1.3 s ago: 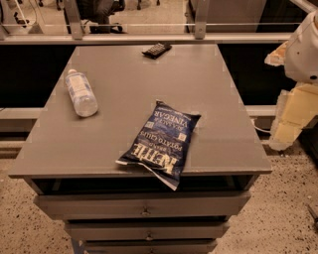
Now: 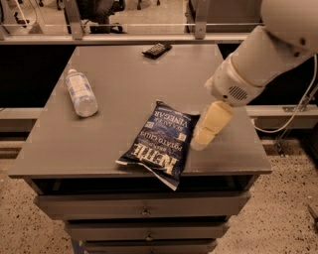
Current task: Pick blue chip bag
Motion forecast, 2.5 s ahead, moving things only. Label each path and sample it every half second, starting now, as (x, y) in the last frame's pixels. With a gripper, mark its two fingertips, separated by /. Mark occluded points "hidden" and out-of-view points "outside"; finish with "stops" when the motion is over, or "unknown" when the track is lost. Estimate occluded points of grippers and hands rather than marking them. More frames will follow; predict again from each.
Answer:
blue chip bag: (161, 142) (161, 142) (161, 139) (162, 130) (170, 106) (176, 88)
robot gripper: (196, 147)/(206, 85) (176, 144)/(190, 96) (165, 137)/(177, 110) (164, 126)/(169, 118) (172, 99)/(175, 96) (178, 80)/(181, 77)

